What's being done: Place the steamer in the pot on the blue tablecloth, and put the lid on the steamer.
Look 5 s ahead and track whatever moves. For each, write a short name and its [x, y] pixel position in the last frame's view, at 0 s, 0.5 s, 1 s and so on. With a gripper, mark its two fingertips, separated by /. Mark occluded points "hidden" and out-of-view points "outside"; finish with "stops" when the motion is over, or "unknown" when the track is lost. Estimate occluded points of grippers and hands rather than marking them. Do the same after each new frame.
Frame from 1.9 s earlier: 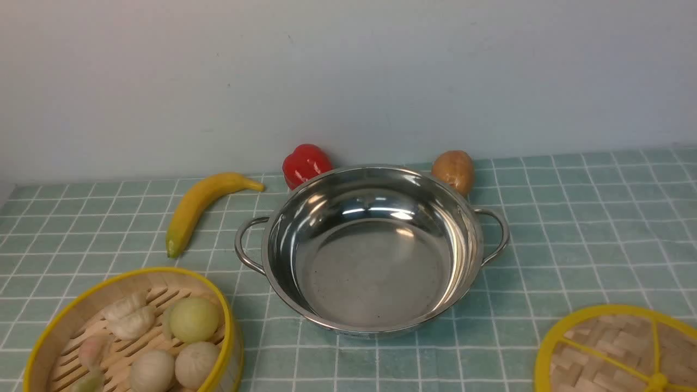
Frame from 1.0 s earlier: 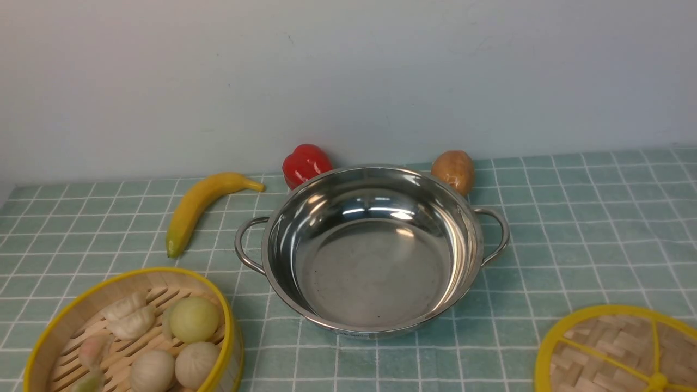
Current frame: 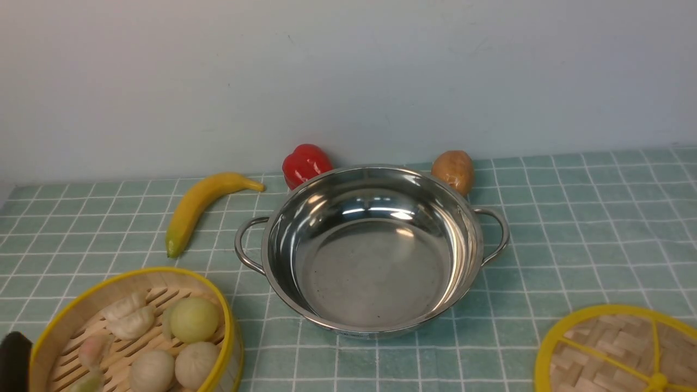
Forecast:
yellow-rimmed bamboo steamer with buns and dumplings: [133, 351] [133, 351] [133, 351] [133, 351] [133, 351] [133, 351] [133, 351] [133, 351] [133, 351] [109, 346] [100, 312]
robot's left gripper: outside/[24, 343] outside outside outside/[47, 378] [97, 362]/outside outside outside outside outside outside [107, 389]/outside

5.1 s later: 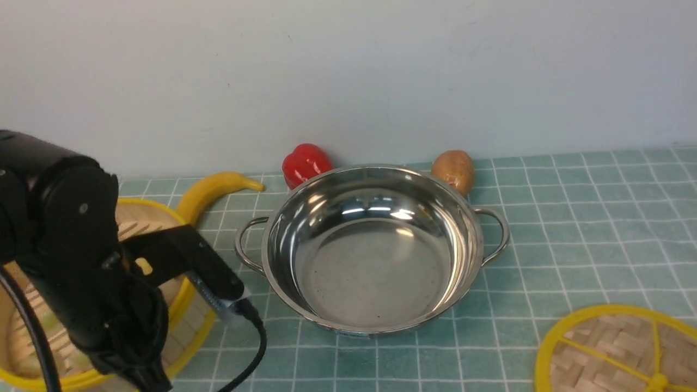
yellow-rimmed bamboo steamer with buns and dumplings: [100, 298] [271, 159] [331, 207] [365, 240] [369, 250] stops
robot's left gripper: [136, 357]/[140, 363] [317, 223]/[320, 230] [370, 269]/[371, 275] [373, 291]/[374, 297] [372, 296]/[373, 306] [358, 173]/[373, 219] outside outside outside outside outside

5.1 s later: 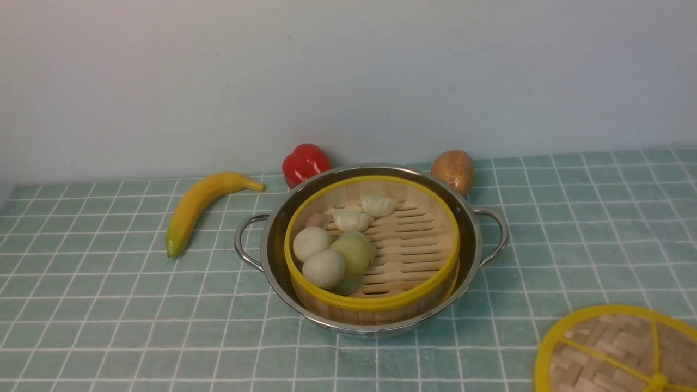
robot's right gripper: outside outside outside outside outside outside outside outside outside [657, 337]/[686, 329] [654, 368]/[693, 358]

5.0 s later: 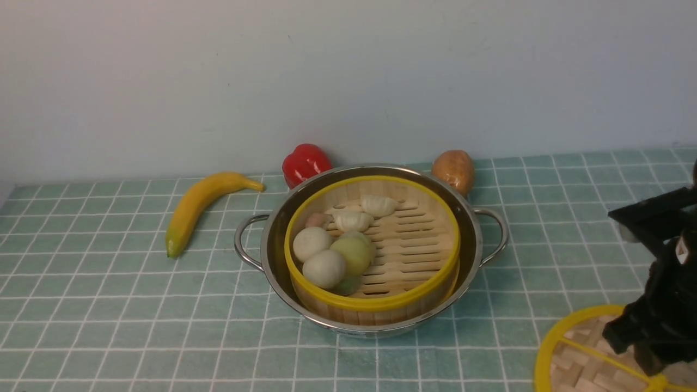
woven bamboo lid with yellow spokes: [650, 387] [650, 387] [649, 386] [646, 386] [646, 387] [648, 384] [652, 344] [586, 249] [429, 195] [386, 211] [381, 220]
robot's right gripper: [651, 364]/[689, 353] outside outside outside/[687, 387] [643, 377]/[680, 370] outside/[675, 391] [677, 333]/[694, 329] [609, 225]/[624, 221] [443, 181]/[453, 173] [398, 188]/[407, 180] [392, 195]/[400, 187]

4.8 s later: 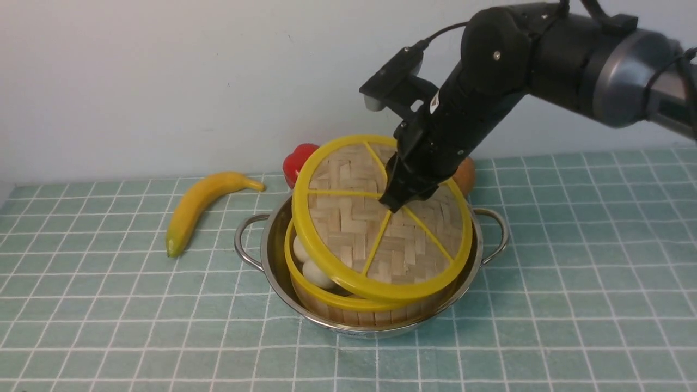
woven bamboo lid with yellow spokes: [382, 219] [380, 223] [379, 232] [371, 232] stops
robot's right gripper: [394, 199]/[402, 191] [387, 192]/[395, 184] [377, 210]/[384, 201] [367, 204]/[373, 194] [366, 207]/[371, 198] [364, 213]/[370, 204] [359, 232]/[382, 196] [380, 81]/[394, 68] [373, 188]/[373, 188] [358, 238]/[359, 237] [351, 175]/[352, 174]

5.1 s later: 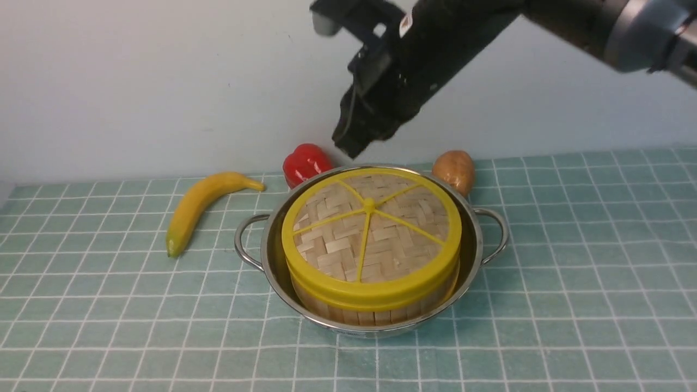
robot's right gripper: [344, 142]/[345, 140] [356, 216]/[357, 214] [353, 226]/[355, 224] [351, 231]/[353, 229] [333, 173]/[341, 165] [350, 36]/[350, 36] outside outside outside outside outside

